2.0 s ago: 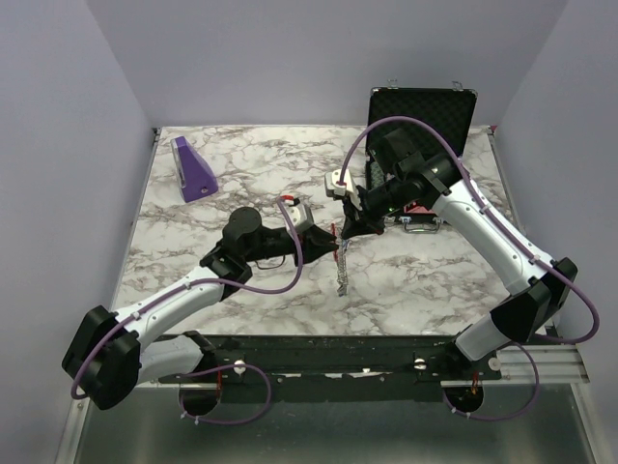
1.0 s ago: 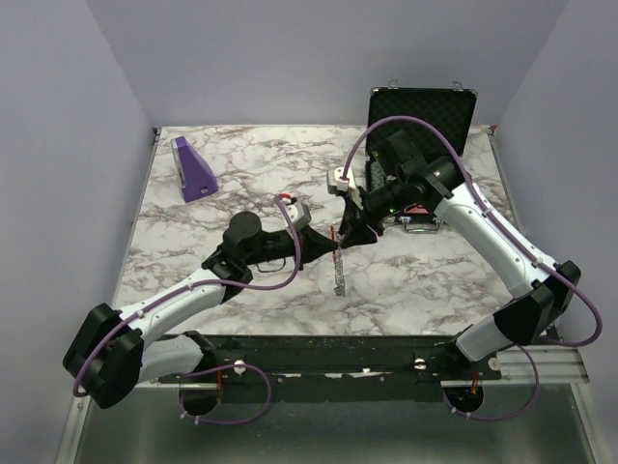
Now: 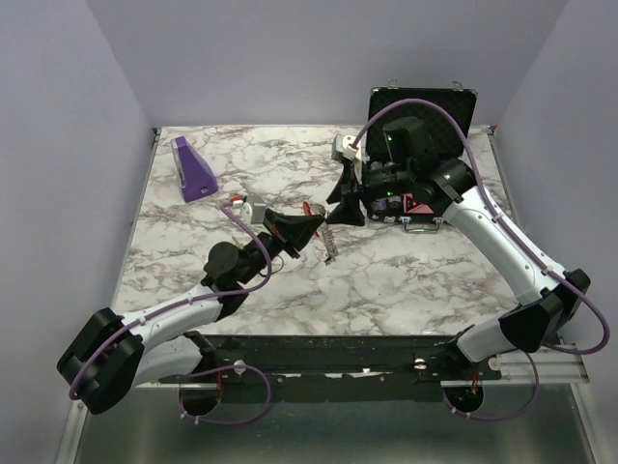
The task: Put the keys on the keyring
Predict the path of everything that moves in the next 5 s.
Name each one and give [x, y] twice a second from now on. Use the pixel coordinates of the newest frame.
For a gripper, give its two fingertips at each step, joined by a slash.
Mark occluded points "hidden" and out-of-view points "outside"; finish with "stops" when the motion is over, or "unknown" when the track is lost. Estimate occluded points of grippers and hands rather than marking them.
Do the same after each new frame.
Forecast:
red keyring with metal chain and keys: [322, 226] [322, 225] [322, 224] [323, 224] [321, 223] [328, 237] [328, 238] [329, 239] [328, 239] [341, 226] [343, 240]
robot's left gripper: [323, 215]/[323, 215] [322, 212]/[322, 212] [321, 210]/[321, 210] [321, 210]/[321, 210] [321, 207]/[321, 207] [324, 222]/[324, 222] [326, 225]/[326, 225] [328, 225]/[328, 225] [322, 217]/[328, 229] [294, 205]/[309, 227] [328, 223]/[335, 247]
robot's right gripper: [326, 220]/[328, 201] [327, 207]/[328, 200] [328, 205]/[328, 205] [328, 216]/[328, 216] [331, 226]/[331, 209] [332, 217]/[331, 206] [329, 224]/[329, 218] [328, 221]/[328, 220] [329, 219]/[329, 219] [340, 208]/[340, 208] [345, 221]/[345, 221]

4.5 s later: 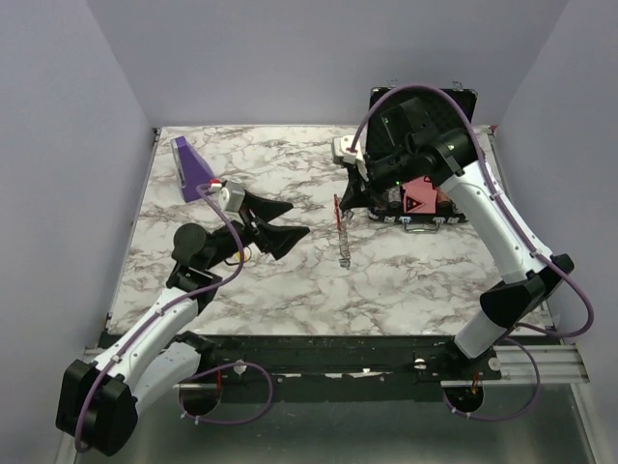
red keyring with metal chain and keys: [342, 225] [344, 241] [343, 244] [341, 244] [341, 242] [342, 241] [336, 242] [327, 229] [324, 222] stops
robot's left gripper: [293, 205]/[308, 227] [328, 223]/[335, 247] [335, 219]/[340, 232] [339, 219]/[343, 229] [344, 224]/[345, 227] [345, 227]/[345, 227] [336, 222]/[336, 222] [322, 200]/[322, 200] stops
robot's right gripper: [340, 208]/[340, 208] [345, 221]/[345, 221] [343, 222]/[343, 222] [343, 222]/[343, 222] [342, 223]/[342, 223] [343, 227]/[342, 222] [347, 225]/[347, 208] [340, 223]/[342, 209] [327, 208]/[329, 194] [325, 206]/[328, 197] [328, 205]/[330, 201]

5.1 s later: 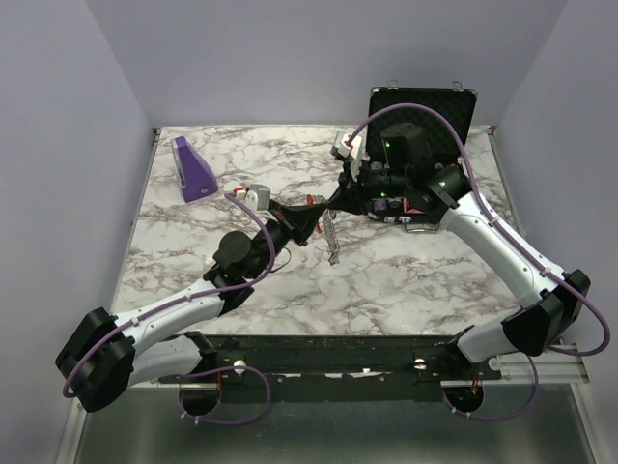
red keyring with metal chain and keys: [324, 223] [321, 223] [321, 227] [323, 225] [323, 242] [328, 245] [333, 248] [338, 250] [343, 250] [349, 250] [351, 255]
robot's left gripper: [324, 204]/[324, 204] [321, 207]/[321, 207] [321, 207]/[321, 207] [322, 207]/[322, 207] [325, 230]/[325, 230] [332, 231]/[332, 231] [333, 231]/[333, 231] [333, 230]/[333, 230] [317, 219]/[322, 238] [318, 211]/[327, 235] [345, 233]/[348, 248]
robot's right gripper: [328, 205]/[330, 201] [328, 210]/[329, 206] [328, 213]/[328, 213] [332, 222]/[332, 208] [338, 224]/[337, 217] [337, 235]/[336, 228] [335, 236]/[334, 231] [334, 230]/[334, 230] [338, 234]/[338, 234] [353, 237]/[353, 237] [356, 239]/[356, 239]

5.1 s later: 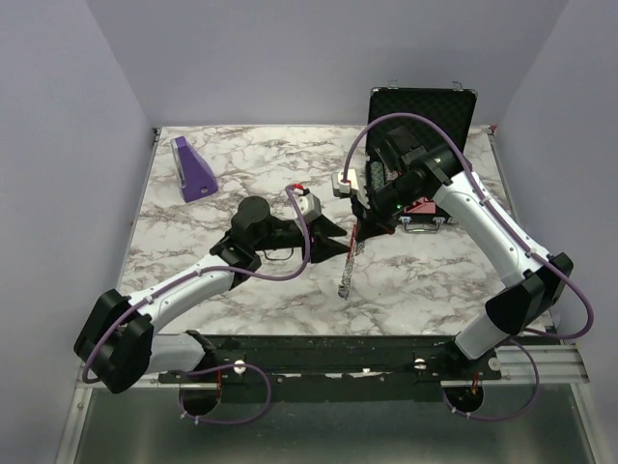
red keyring with metal chain and keys: [351, 256] [353, 253] [352, 254] [351, 256] [347, 256] [342, 255] [332, 246] [329, 236] stops
robot's left gripper: [348, 234]/[350, 248] [356, 235]/[357, 240] [355, 239]/[356, 244] [357, 241]/[357, 241] [352, 242]/[352, 242] [345, 240]/[345, 240] [333, 228]/[333, 228] [328, 221]/[328, 221] [328, 218]/[328, 218] [329, 216]/[329, 216] [332, 215]/[332, 215]
robot's right gripper: [356, 239]/[356, 239] [356, 239]/[356, 239] [356, 239]/[356, 239] [357, 239]/[357, 239] [355, 241]/[355, 240] [354, 249]/[352, 232] [343, 230]/[343, 209] [338, 235]/[337, 214] [336, 229]/[336, 219] [336, 222]/[336, 222] [337, 230]/[337, 220]

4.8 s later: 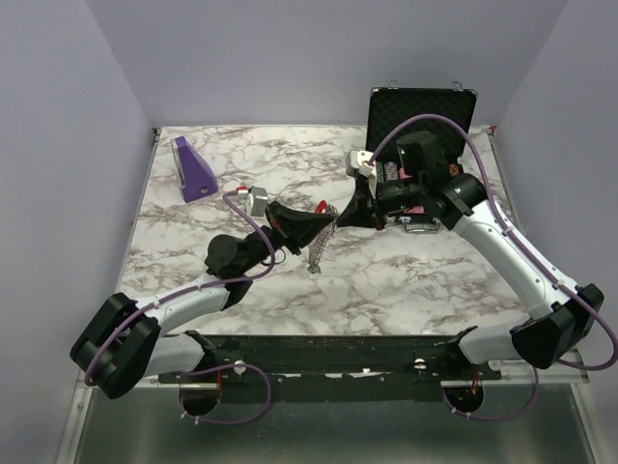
red keyring with metal chain and keys: [322, 231] [335, 233] [334, 249] [337, 247] [338, 244] [337, 244] [338, 241] [342, 239] [352, 240] [358, 243] [360, 252]
robot's left gripper: [332, 215]/[332, 215] [334, 219]/[334, 219] [338, 228]/[338, 228] [339, 228]/[339, 228] [339, 227]/[339, 227] [339, 226]/[339, 226] [340, 224]/[340, 224] [339, 223]/[339, 224] [290, 200]/[306, 223] [326, 218]/[337, 245] [347, 226]/[353, 244]
robot's right gripper: [337, 223]/[337, 223] [344, 223]/[344, 213] [343, 229]/[343, 224] [343, 233]/[343, 227] [345, 229]/[344, 221] [345, 229]/[344, 223] [342, 227]/[342, 223] [344, 226]/[344, 226] [363, 235]/[363, 235] stops

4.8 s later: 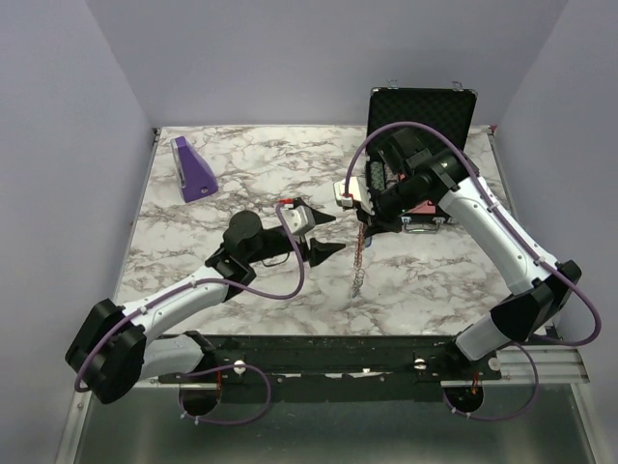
red keyring with metal chain and keys: [360, 252] [360, 253] [359, 253] [360, 253] [361, 252] [361, 253] [360, 252] [352, 251] [341, 244] [337, 235] [338, 233]
robot's left gripper: [337, 219]/[346, 244] [358, 232]/[360, 243] [365, 237]/[365, 237] [363, 240]/[364, 240] [364, 240]/[364, 240] [364, 237]/[364, 240] [364, 238]/[364, 238] [357, 237]/[357, 237] [339, 223]/[339, 223] [337, 213]/[337, 213] [338, 213]/[338, 213]
robot's right gripper: [365, 234]/[365, 234] [365, 234]/[365, 234] [366, 236]/[366, 236] [366, 236]/[366, 236] [366, 237]/[366, 237] [365, 238]/[365, 238] [365, 238]/[365, 238] [364, 247]/[361, 227] [365, 244]/[362, 226] [354, 236]/[350, 222] [348, 233]/[347, 221]

